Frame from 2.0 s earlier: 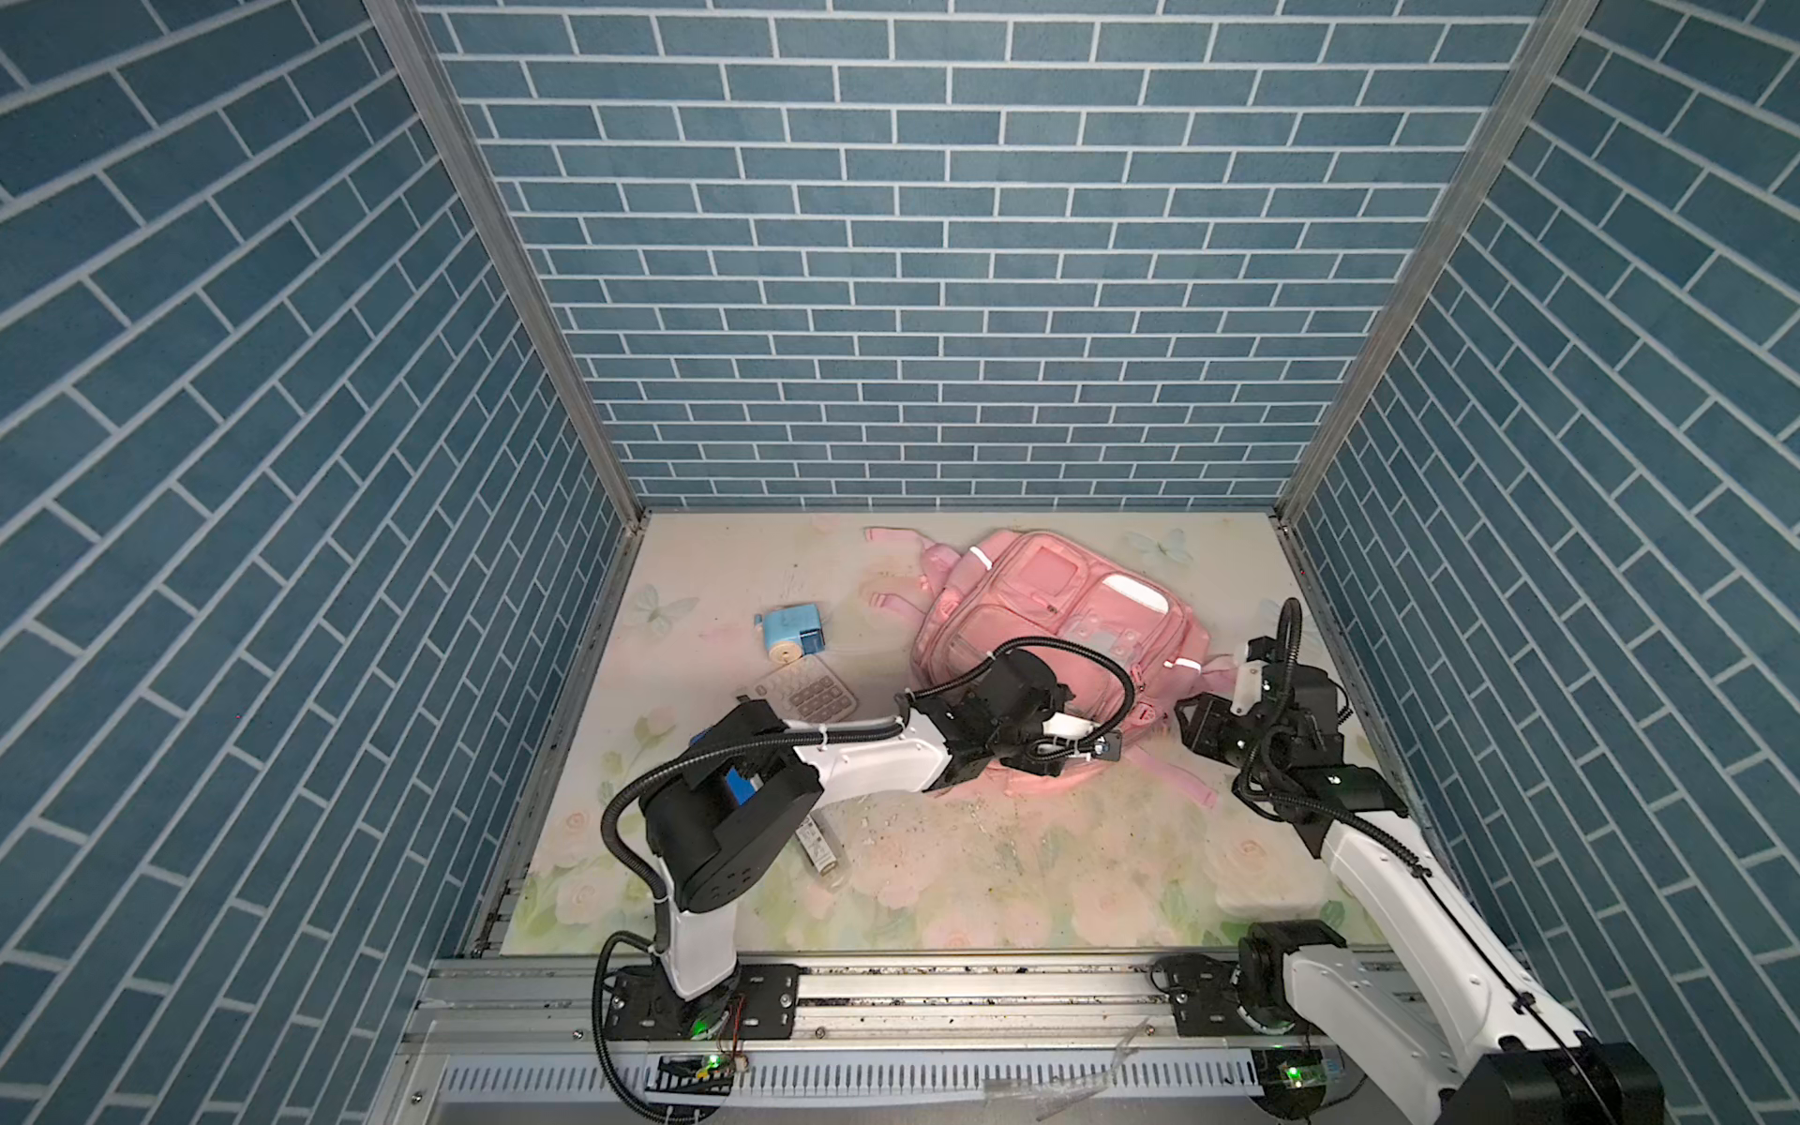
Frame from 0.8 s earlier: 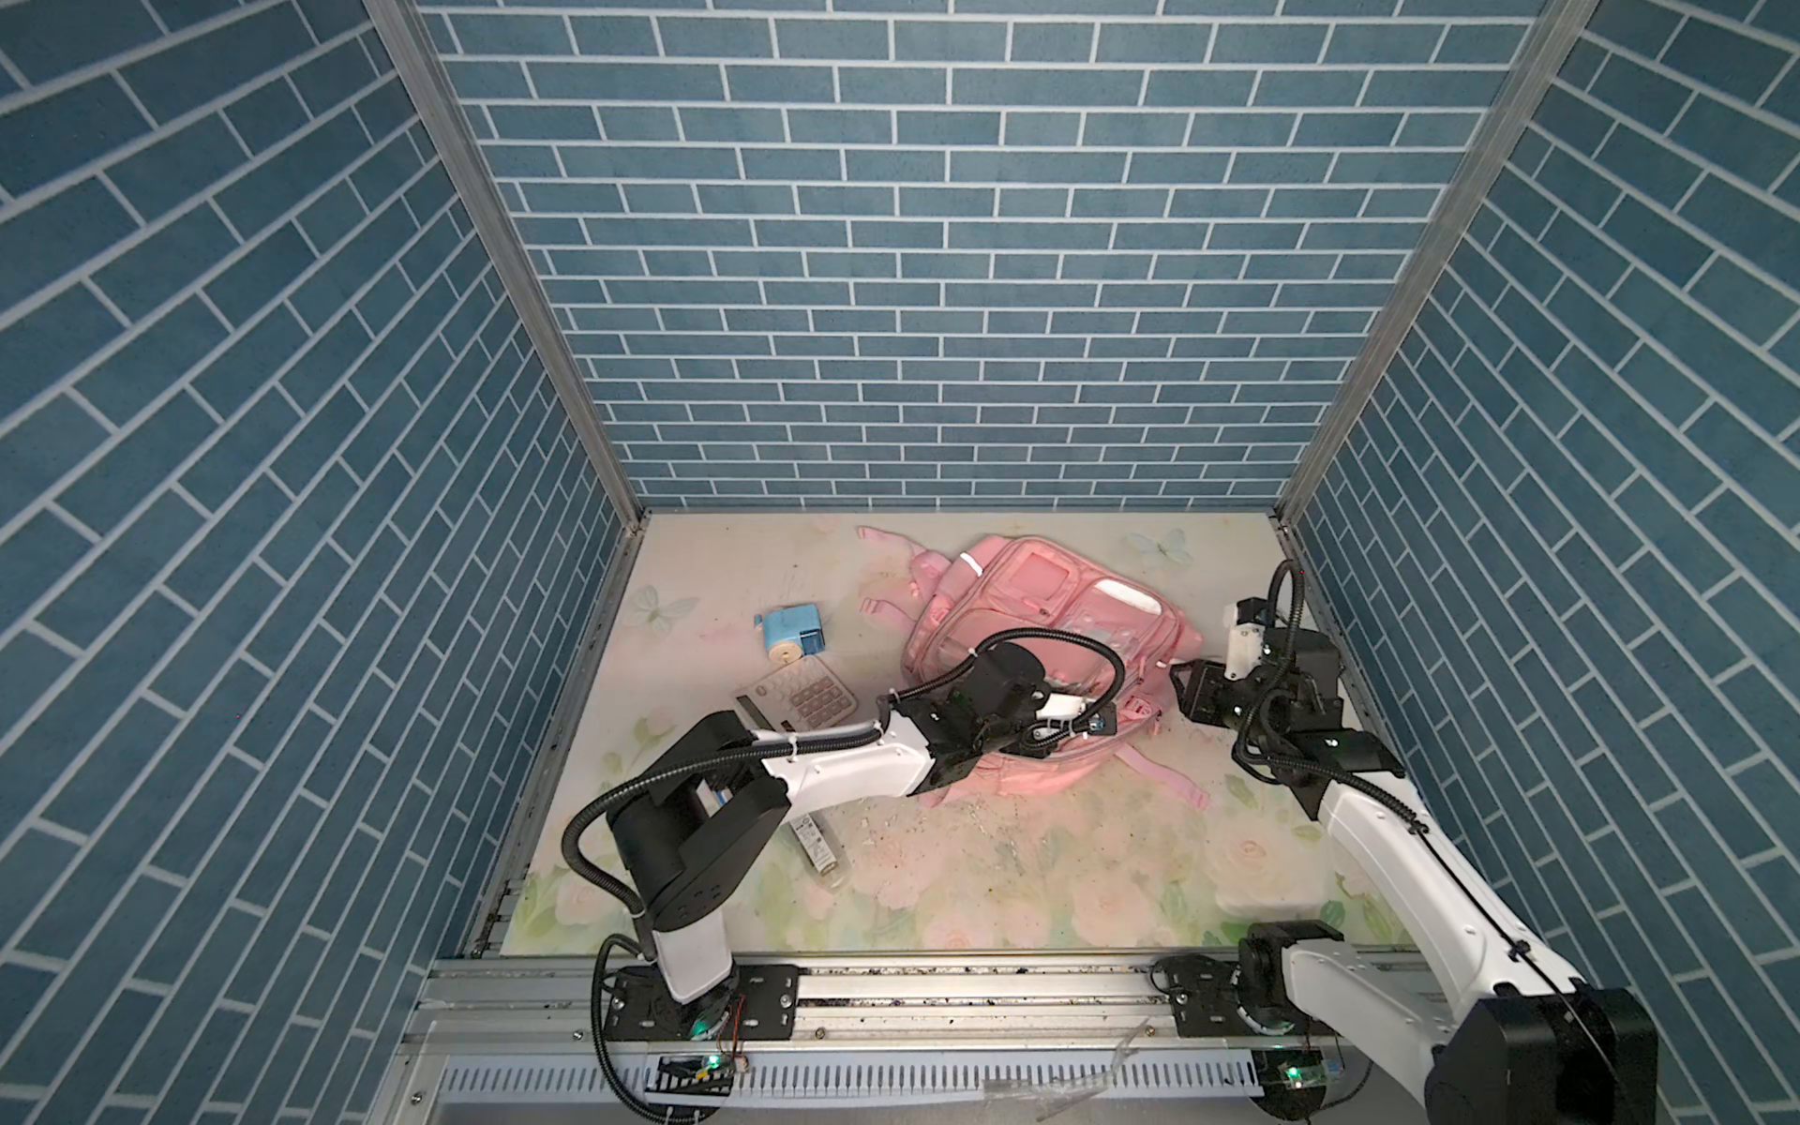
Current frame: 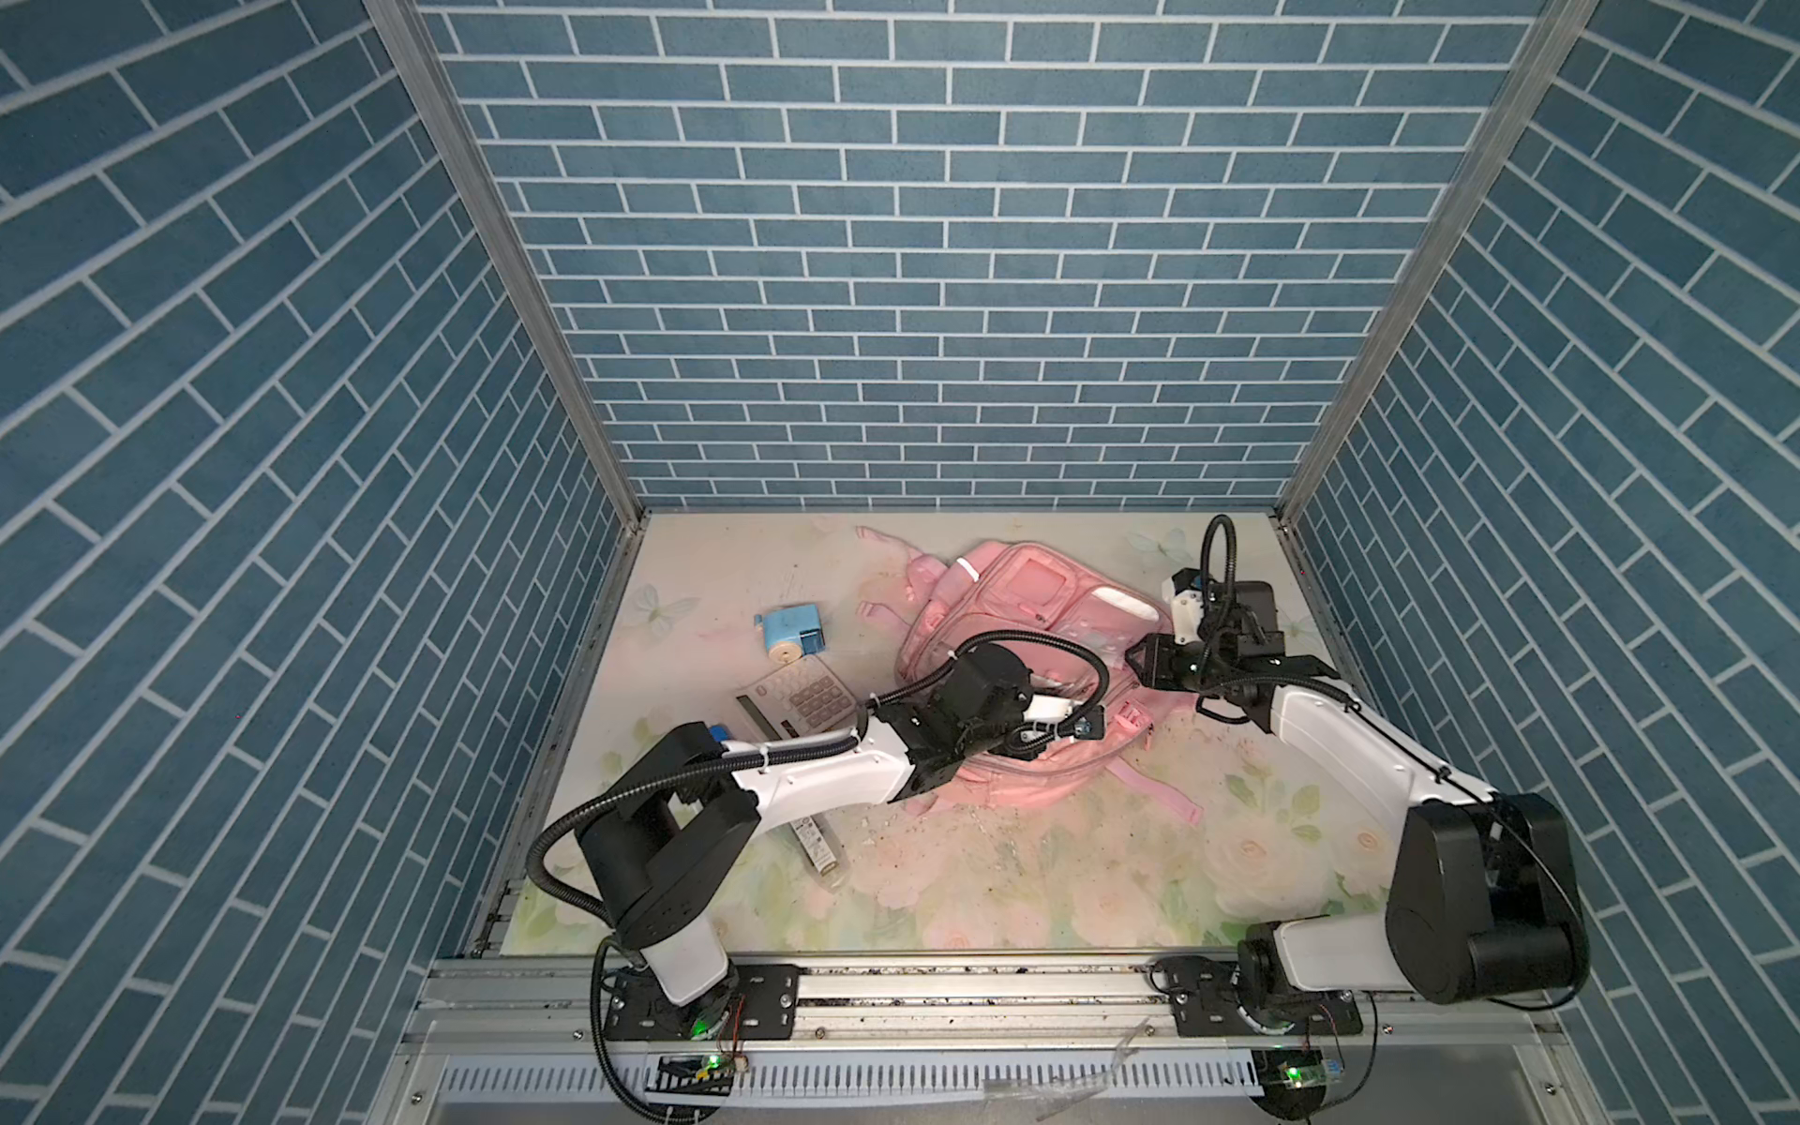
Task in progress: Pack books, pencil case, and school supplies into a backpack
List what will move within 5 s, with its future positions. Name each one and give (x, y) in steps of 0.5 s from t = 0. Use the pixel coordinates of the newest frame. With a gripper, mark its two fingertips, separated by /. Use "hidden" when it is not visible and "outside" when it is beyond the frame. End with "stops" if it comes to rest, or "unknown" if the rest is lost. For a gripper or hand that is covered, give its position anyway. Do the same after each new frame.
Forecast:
pink backpack: (1038, 667) (1035, 669) (1028, 674) (1022, 675) (1012, 670) (1010, 667) (1018, 668) (1028, 679) (1036, 696) (1043, 712) (1029, 706)
left gripper: (1055, 742)/(1046, 754) (1050, 740)/(1042, 751) (1022, 733)/(1014, 744) (1004, 722)/(996, 733) (990, 704)/(982, 715) (989, 695)/(981, 706) (1004, 694)/(995, 705) (1041, 692)/(1032, 704) (1088, 689)/(1080, 700) (1119, 678)/(1111, 689) (1097, 655)/(1091, 669)
right gripper: (1125, 650)/(1128, 661) (1153, 683)/(1156, 694) (1132, 698)/(1135, 709) (1111, 698)/(1114, 709) (1099, 691)/(1102, 702) (1101, 687)/(1103, 698) (1113, 679)/(1115, 691) (1124, 671)/(1127, 682) (1132, 665)/(1134, 676) (1136, 644)/(1139, 655) (1119, 668)/(1121, 679)

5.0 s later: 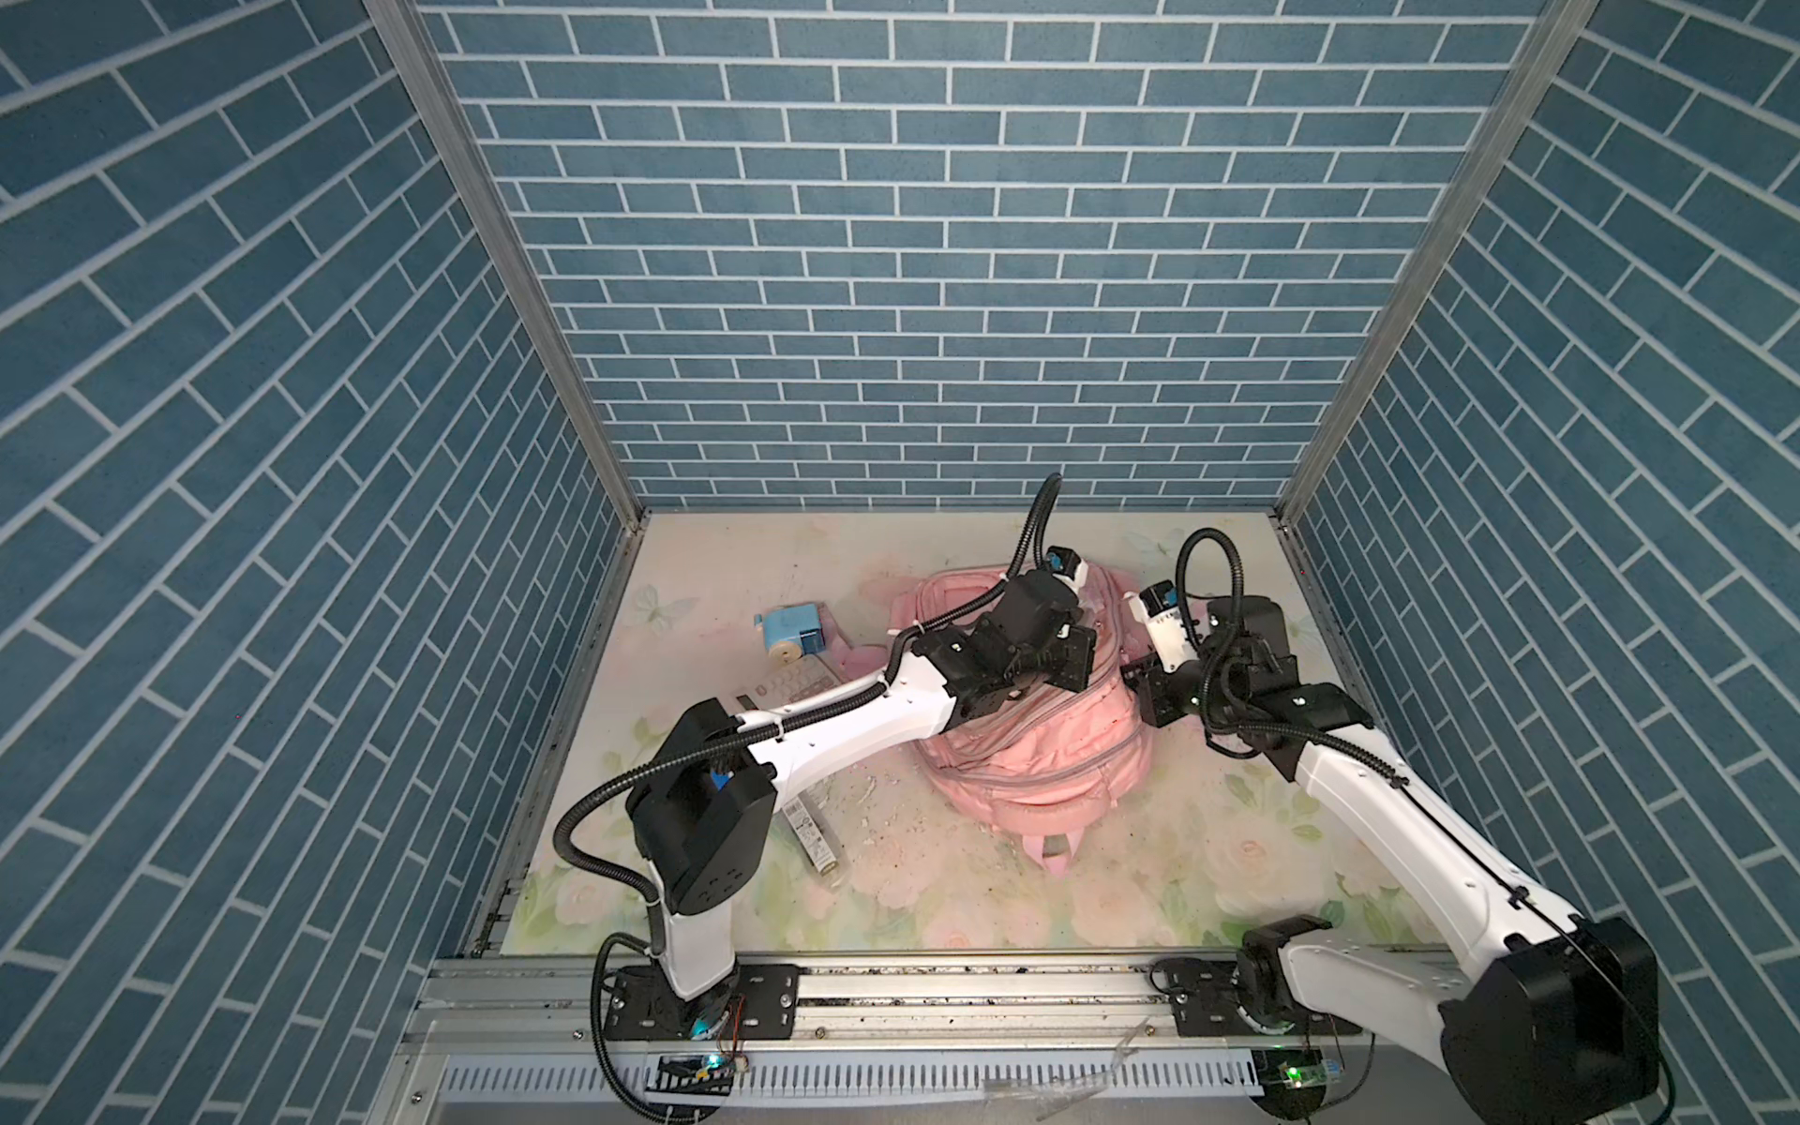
pink backpack: (1029, 706) (1030, 700) (1041, 692) (1051, 684) (1059, 675) (1077, 661) (1085, 658) (1101, 643) (1113, 630) (1122, 624) (1122, 614)
left gripper: (1097, 655)/(1091, 669) (1094, 657)/(1088, 671) (1076, 679)/(1069, 692) (1059, 702)/(1050, 713) (1062, 690)/(1054, 702) (1083, 647)/(1077, 661) (1105, 630)/(1099, 643) (1136, 603)/(1131, 615) (1142, 580)/(1136, 591) (1144, 570)/(1138, 581) (1160, 550)/(1155, 561)
right gripper: (1119, 667)/(1122, 678) (1113, 681)/(1116, 692) (1120, 690)/(1123, 702) (1127, 700)/(1130, 711) (1136, 687)/(1138, 698) (1131, 661)/(1133, 672) (1131, 678)/(1134, 689) (1166, 653)/(1169, 665) (1168, 651)/(1171, 663) (1178, 651)/(1181, 662) (1187, 642)/(1189, 653)

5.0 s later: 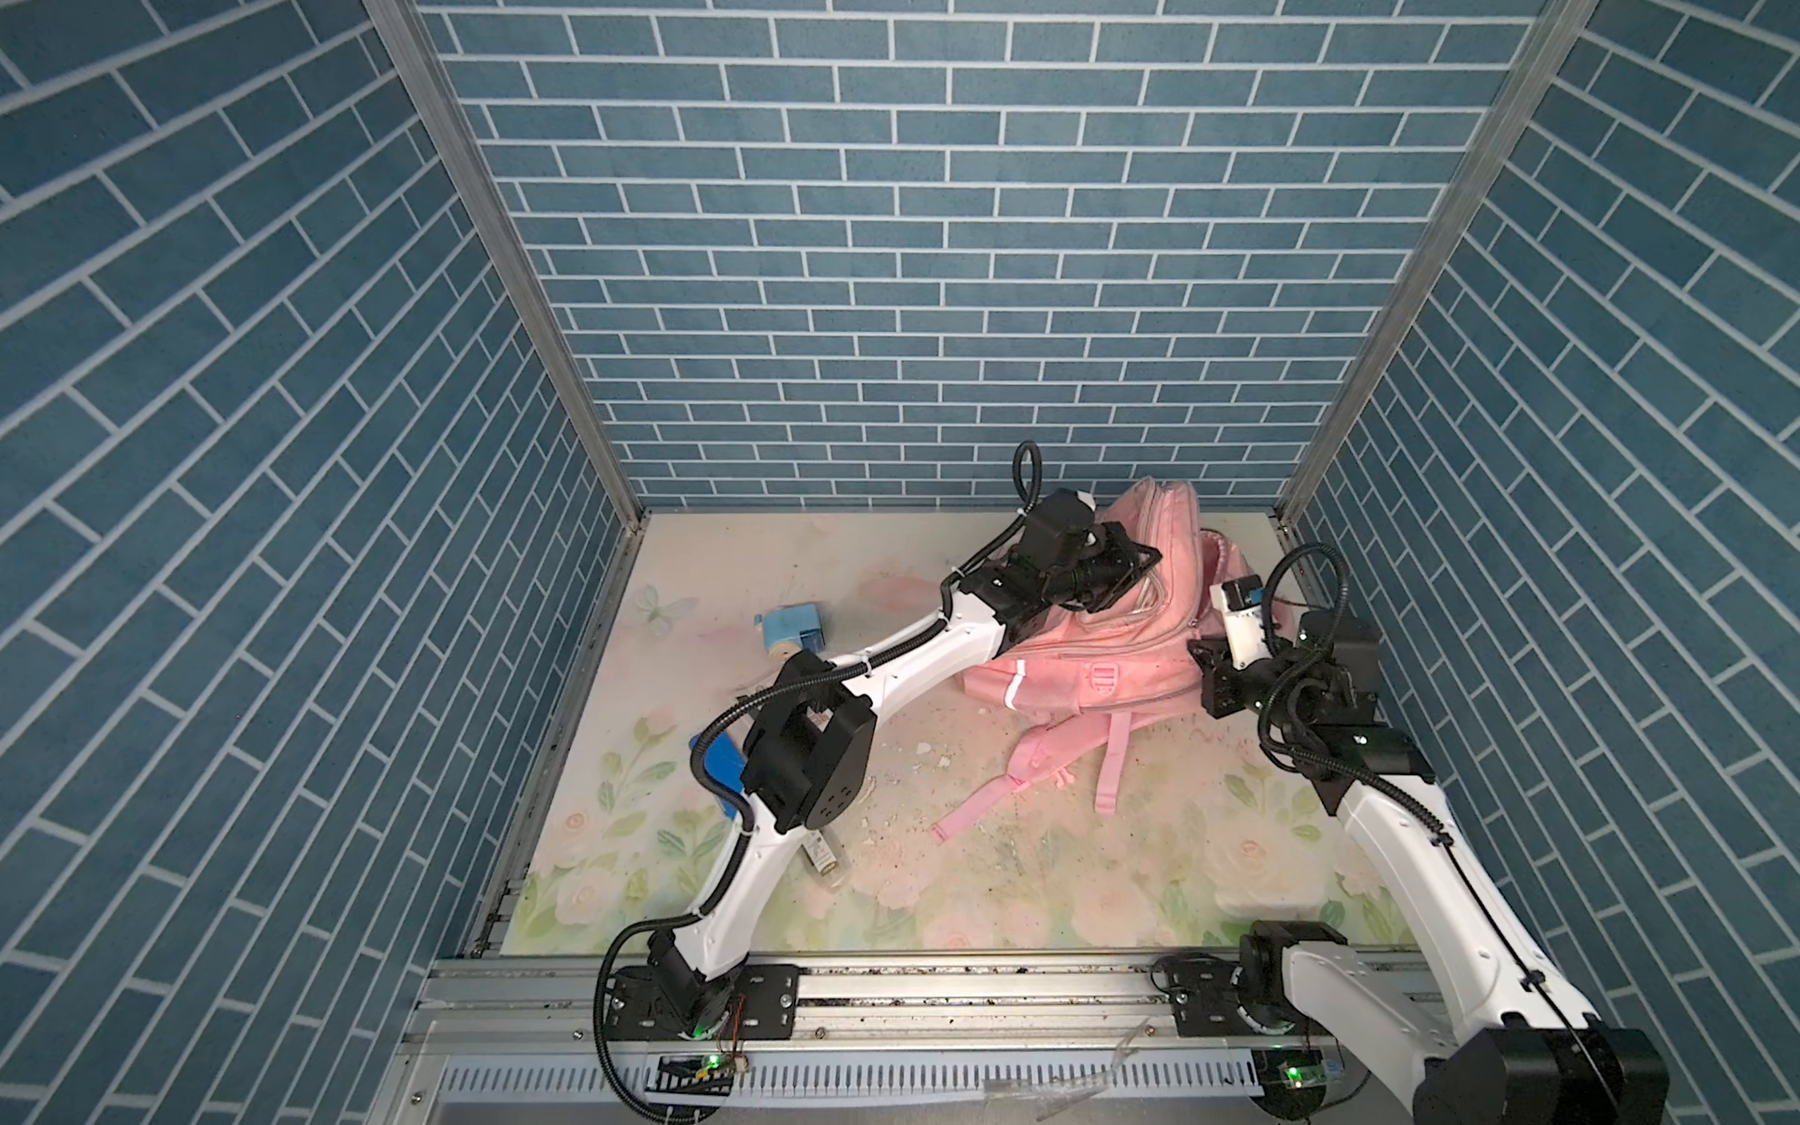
pink backpack: (1122, 613) (1126, 600) (1130, 605) (1131, 612) (1118, 615) (1121, 613) (1160, 605) (1183, 602) (1184, 606) (1175, 612) (1132, 623)
left gripper: (1162, 548)/(1156, 560) (1162, 542)/(1156, 553) (1169, 544)/(1163, 555) (1157, 549)/(1151, 560) (1147, 555)/(1142, 566) (1153, 550)/(1147, 561) (1176, 532)/(1171, 543) (1188, 521)/(1182, 532) (1187, 520)/(1181, 532) (1187, 523)/(1181, 534) (1138, 523)/(1132, 534)
right gripper: (1187, 641)/(1190, 652) (1174, 639)/(1177, 650) (1154, 645)/(1157, 657) (1157, 651)/(1160, 663) (1182, 638)/(1185, 650) (1187, 638)/(1190, 650) (1165, 646)/(1168, 657) (1140, 649)/(1143, 660) (1107, 652)/(1110, 663) (1073, 650)/(1076, 661) (1050, 673)/(1068, 669)

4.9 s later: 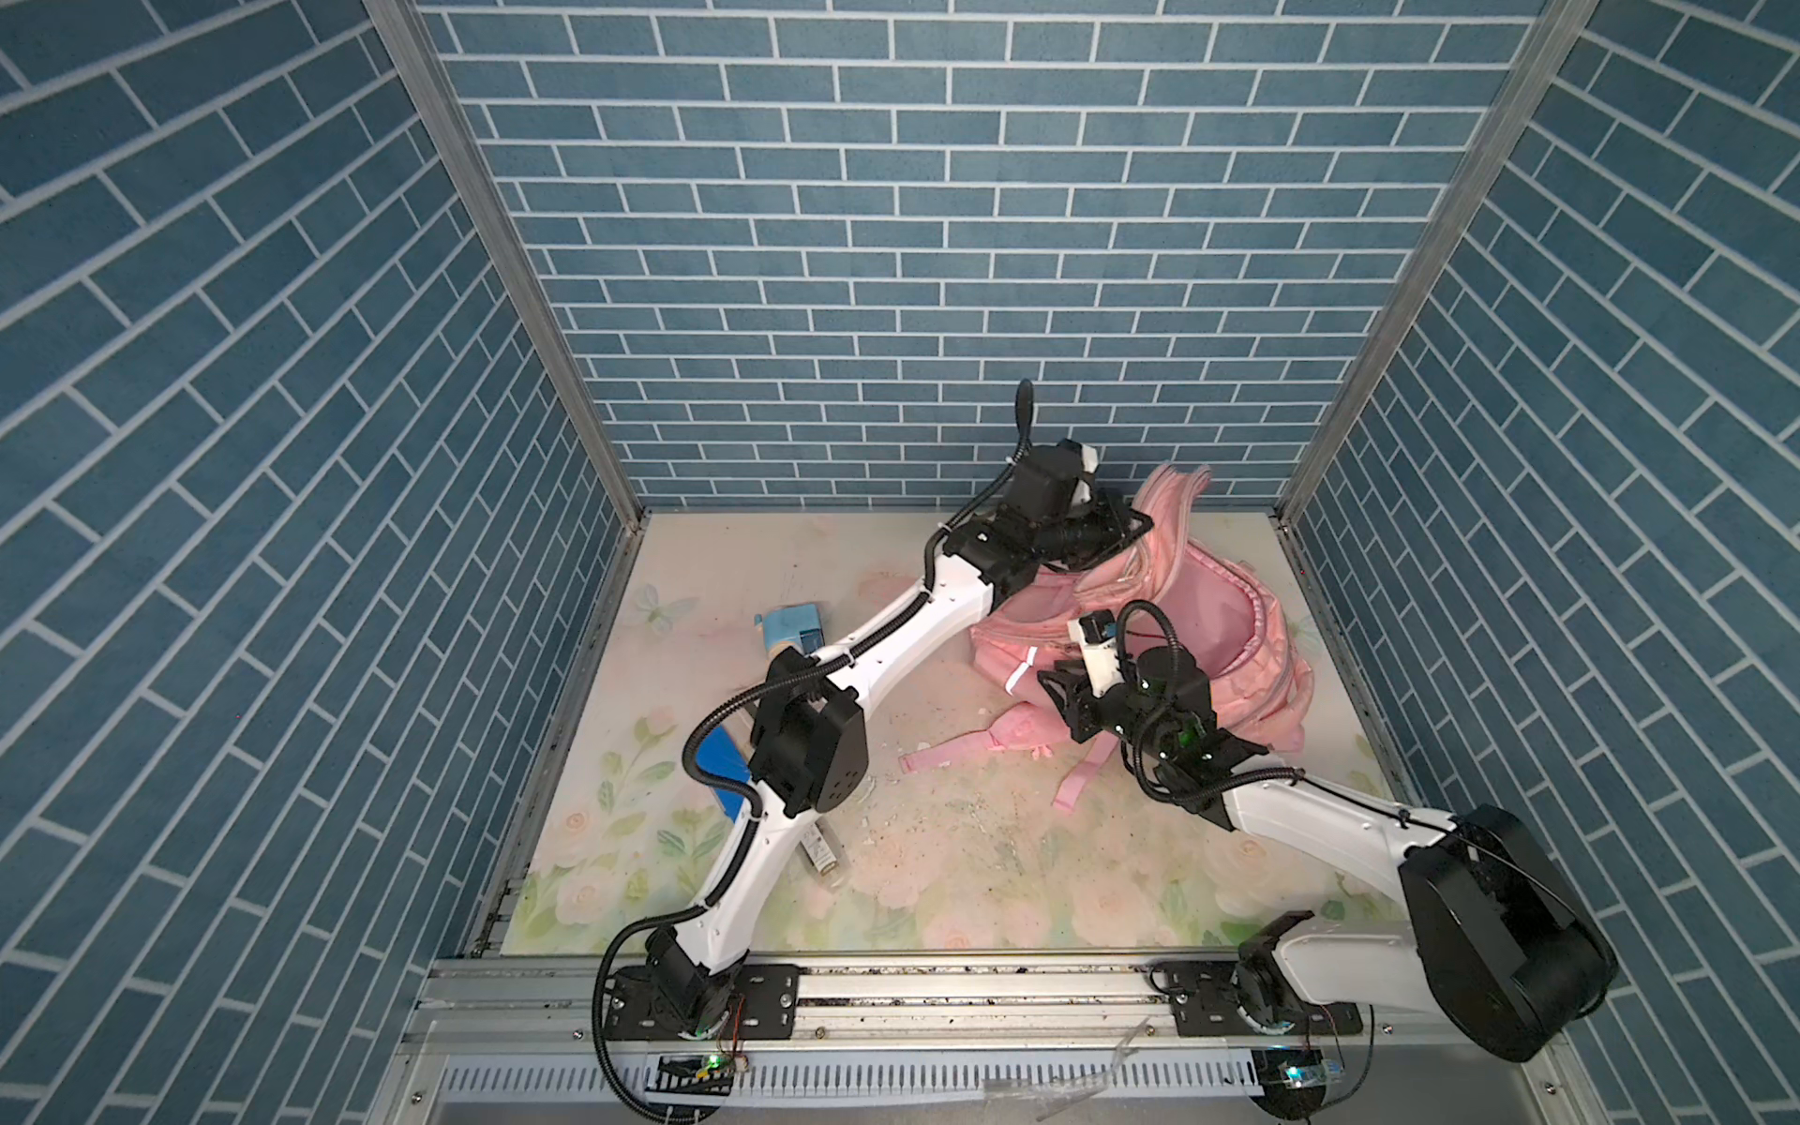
pink backpack: (1150, 622) (1060, 627) stops
pink calculator: hidden (799, 700) (799, 700) (799, 700) (801, 700) (802, 697) (818, 681) (858, 645) (937, 628) (965, 619) (1070, 596)
left gripper: (1153, 517)/(1147, 529) (1077, 543)/(1072, 557) (961, 571)/(950, 601) (824, 646)/(818, 676) (770, 704)/(774, 723) (762, 715)/(769, 730) (774, 702)/(781, 716) (811, 663)/(812, 677) (885, 638)/(885, 652) (917, 623)/(915, 638) (963, 609)/(953, 641)
right gripper: (1041, 672)/(1055, 672) (1086, 675)/(1122, 655) (1112, 643)/(1140, 668) (1111, 628)/(1135, 679) (1096, 634)/(1123, 683) (1091, 639)/(1119, 685) (1076, 637)/(1106, 682) (1047, 626)/(1080, 671) (1007, 622)/(1037, 660) (998, 622)/(1014, 643) (1096, 608)/(1103, 622)

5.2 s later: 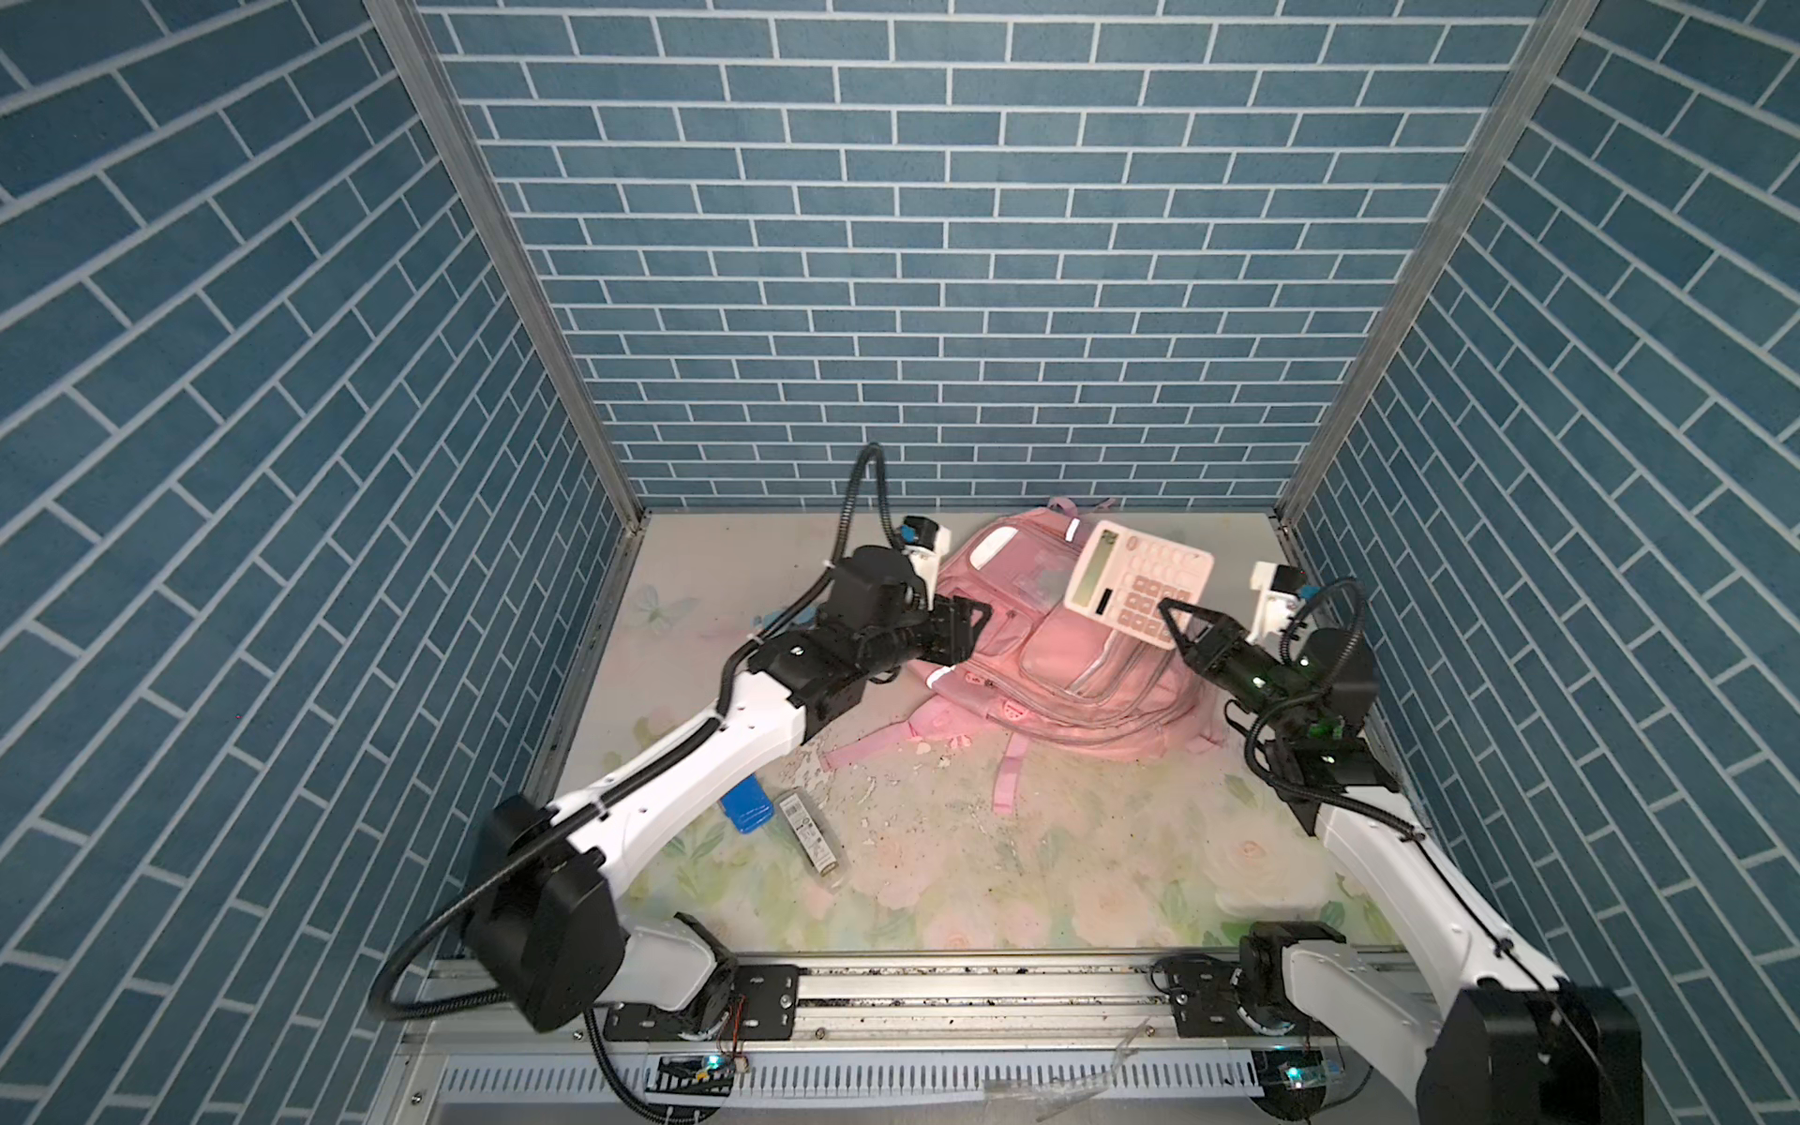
pink backpack: (1052, 633) (1052, 633) (1052, 633) (1056, 643) (1064, 661) stops
pink calculator: (1139, 582) (1221, 633) (1246, 644) (1252, 644) (1237, 637) (1188, 641) (1138, 645) (1108, 647) hidden hidden hidden
left gripper: (990, 605)/(976, 647) (1139, 697)/(1119, 734) (1164, 669)/(1145, 706) (1132, 632)/(1125, 649) (1079, 597)/(1074, 614) (1077, 605)/(1072, 622) (1076, 614)/(1070, 631) (1086, 632)/(1077, 659) (1037, 641)/(1027, 680) (873, 612)/(874, 643) (816, 605)/(818, 635)
right gripper: (1162, 599)/(1167, 613) (1232, 652)/(1237, 667) (1254, 664)/(1260, 678) (1259, 668)/(1265, 682) (1246, 656)/(1253, 673) (1199, 645)/(1208, 667) (1151, 634)/(1163, 661) (1154, 636)/(1160, 674) (1190, 650)/(1188, 697) (1163, 650)/(1169, 697) (1147, 645)/(1156, 692)

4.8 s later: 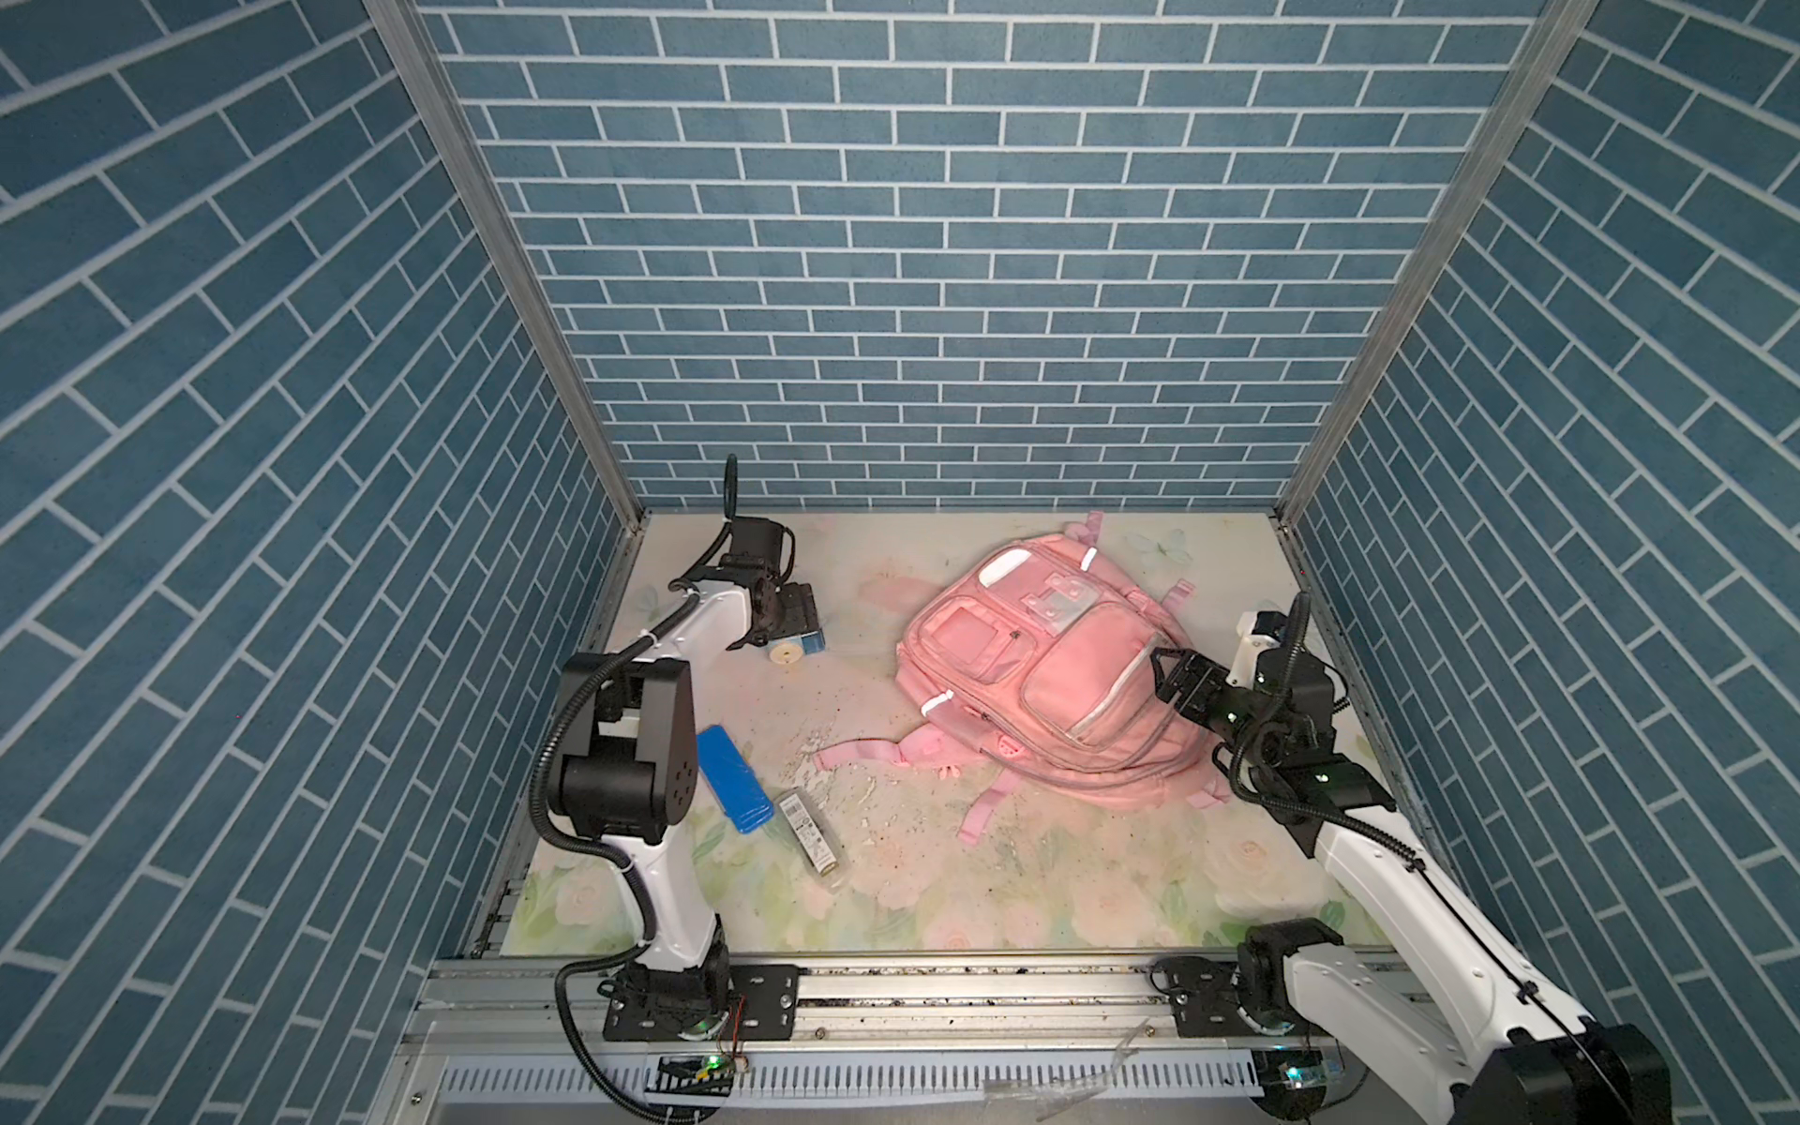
light blue pencil sharpener: (790, 630) (793, 630) (800, 636) (817, 655) (838, 683) (841, 689) (840, 689) (839, 690) (843, 691) (935, 680) (1088, 661)
left gripper: (813, 605)/(816, 636) (820, 605)/(823, 633) (830, 612)/(831, 642) (848, 634)/(846, 665) (842, 623)/(838, 659) (808, 604)/(802, 643) (793, 615)/(786, 652) (789, 620)/(783, 657) (786, 617)/(780, 656) (873, 644)/(864, 681) (1020, 690)/(1006, 725)
right gripper: (1153, 650)/(1162, 697) (1139, 638)/(1147, 683) (1117, 631)/(1130, 678) (1065, 640)/(1087, 687) (960, 680)/(996, 721) (888, 690)/(926, 721) (852, 693)/(892, 723) (842, 702)/(884, 731) (845, 705)/(885, 731) (933, 694)/(969, 718) (1077, 673)/(1108, 695)

